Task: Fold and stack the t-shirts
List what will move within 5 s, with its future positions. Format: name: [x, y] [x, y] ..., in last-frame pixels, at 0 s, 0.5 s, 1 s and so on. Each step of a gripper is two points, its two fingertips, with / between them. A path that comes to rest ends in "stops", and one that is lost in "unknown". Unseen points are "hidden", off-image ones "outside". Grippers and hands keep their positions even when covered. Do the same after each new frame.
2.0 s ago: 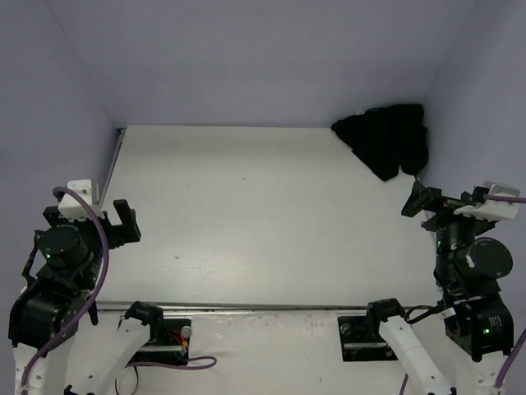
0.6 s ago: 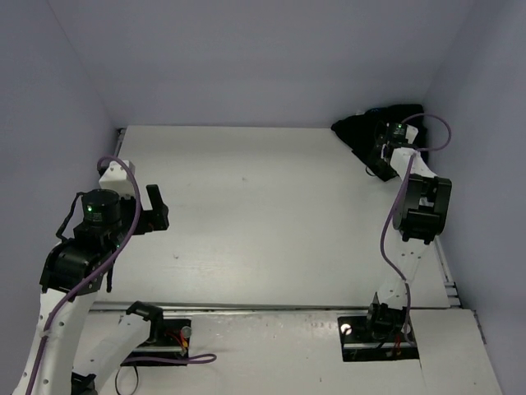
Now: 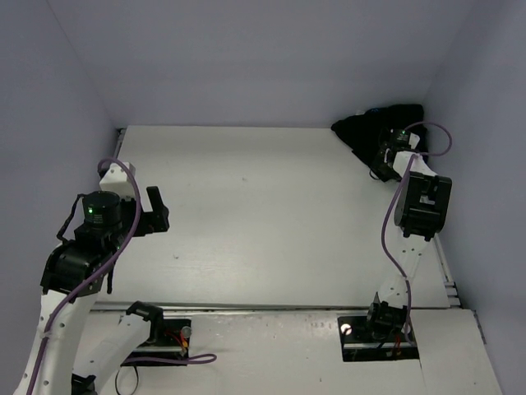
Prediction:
black t-shirt with blue star print: [388, 137] [388, 137] [371, 117] [305, 176] [263, 214] [256, 219] [250, 222] [252, 221] [280, 210] [294, 205] [305, 201]
robot's left gripper: [132, 212]/[168, 209] [131, 213]/[167, 209] [116, 192]/[155, 188] [103, 198]/[143, 193] [109, 203]/[148, 200] [114, 229]/[151, 226] [136, 233]/[171, 229] [138, 228]/[173, 224] [141, 224]/[176, 220] [185, 219]/[212, 216] [228, 204]/[251, 203]
robot's right gripper: [378, 172]/[397, 181] [380, 173]/[383, 175] [349, 91]/[352, 92] [270, 112]/[273, 111] [217, 138]/[219, 136] [209, 235]/[231, 220] [300, 203]/[323, 205] [299, 224]/[308, 225] [337, 180]/[340, 180] [352, 183]/[370, 188] [363, 207]/[379, 215]

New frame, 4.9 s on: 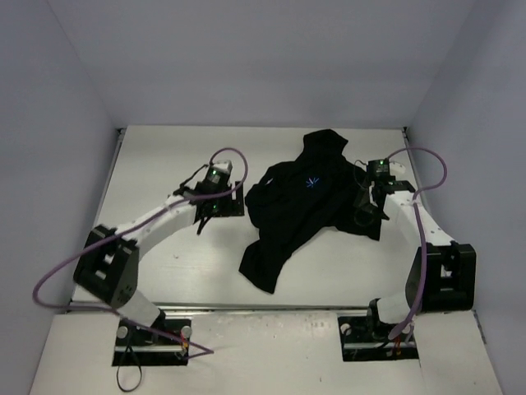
black t-shirt with blue star print: [305, 201] [305, 201] [302, 201] [270, 180] [271, 181] [271, 181] [271, 181] [268, 180] [265, 185] stops
robot's left gripper: [221, 212]/[243, 211] [246, 198]/[258, 198] [243, 196]/[245, 196] [172, 166]/[175, 165] [174, 178]/[198, 173] [222, 222]/[235, 220] [233, 210]/[235, 209] [212, 185]/[217, 185] [200, 221]/[220, 222] [207, 226]/[224, 222] [208, 219]/[225, 214]
robot's right gripper: [362, 207]/[379, 214] [365, 212]/[382, 221] [365, 228]/[369, 230] [379, 186]/[381, 187] [368, 193]/[381, 198] [367, 196]/[380, 202] [359, 202]/[373, 207] [360, 197]/[375, 202] [356, 200]/[372, 205] stops

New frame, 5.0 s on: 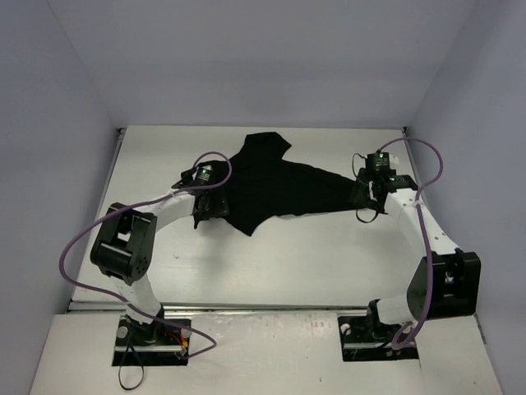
black t-shirt with blue star print: [265, 185] [262, 186] [260, 186] [251, 198] [248, 198] [247, 197] [247, 197] [247, 197] [254, 192] [261, 181] [249, 166]
robot's left gripper: [208, 218]/[225, 213] [208, 214]/[214, 213] [204, 215]/[206, 214] [192, 245]/[194, 244] [184, 231]/[186, 230] [183, 234]/[185, 233] [182, 234]/[184, 234] [182, 234]/[184, 234] [182, 234]/[184, 233] [168, 167]/[171, 166] [110, 104]/[113, 104]
robot's right gripper: [355, 201]/[370, 207] [356, 202]/[371, 207] [357, 201]/[372, 207] [365, 205]/[381, 212] [358, 226]/[375, 233] [353, 228]/[370, 236] [355, 221]/[372, 229] [352, 225]/[368, 233] [359, 225]/[362, 226] [369, 164]/[371, 165] [406, 90]/[410, 91]

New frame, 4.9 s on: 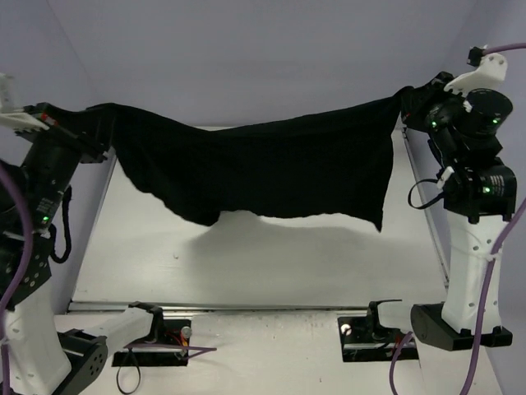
black t-shirt with blue star print: [251, 163] [239, 185] [255, 167] [257, 136] [257, 155] [266, 194] [263, 201] [261, 205] [261, 199] [255, 194] [253, 193]
robot's left gripper: [114, 106]/[117, 106] [88, 106]/[91, 106] [175, 58]/[177, 57] [148, 31]/[150, 30] [191, 234]/[193, 233] [177, 245]/[179, 244] [167, 240]/[183, 229] [192, 199]/[210, 197] [196, 202]/[212, 197] [191, 206]/[207, 199] [179, 179]/[199, 173]
robot's right gripper: [405, 91]/[408, 92] [413, 91]/[416, 92] [373, 61]/[376, 61] [418, 45]/[422, 45] [346, 213]/[349, 213] [353, 237]/[357, 239] [360, 206]/[378, 216] [347, 210]/[364, 215] [340, 191]/[357, 195] [329, 165]/[345, 167] [372, 161]/[390, 170]

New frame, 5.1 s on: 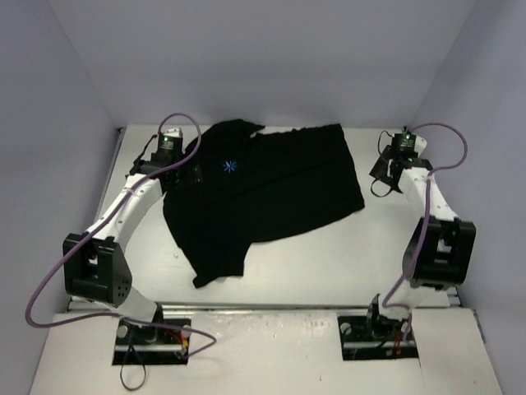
black t-shirt with blue star print: [253, 193] [253, 193] [253, 193] [253, 193] [253, 193] [257, 194] [260, 197] [260, 196] [258, 184] stops
robot's left gripper: [180, 185]/[200, 180] [172, 212]/[193, 208] [170, 221]/[192, 217] [171, 221]/[192, 217] [170, 222]/[192, 218] [171, 224]/[193, 220] [175, 224]/[197, 220] [186, 225]/[205, 222] [186, 200]/[205, 197] [169, 191]/[191, 185] [214, 239]/[233, 238]
robot's right gripper: [376, 177]/[391, 185] [369, 197]/[380, 204] [359, 205]/[370, 212] [357, 205]/[368, 210] [361, 206]/[364, 207] [375, 220]/[377, 222] [363, 218]/[379, 228] [345, 215]/[362, 220] [341, 192]/[356, 197] [366, 181]/[382, 188] [354, 210]/[370, 217]

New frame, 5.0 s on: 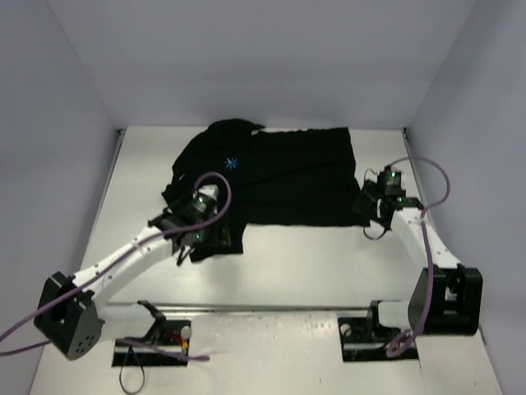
black t-shirt with blue star print: [258, 182] [258, 182] [258, 190] [258, 192] stops
robot's left gripper: [208, 240]/[227, 238] [230, 245]/[248, 246] [257, 260]/[276, 261] [234, 255]/[254, 252] [212, 289]/[226, 285] [225, 288]/[229, 286] [216, 274]/[218, 273] [208, 272]/[211, 271] [207, 271]/[210, 271] [206, 267]/[208, 266] [193, 259]/[196, 258]
robot's right gripper: [355, 208]/[371, 216] [353, 214]/[368, 222] [353, 214]/[369, 222] [358, 214]/[374, 222] [360, 214]/[376, 222] [362, 214]/[379, 222] [369, 224]/[384, 232] [365, 218]/[380, 226] [368, 217]/[381, 224] [372, 227]/[374, 228] [376, 227]/[379, 229]

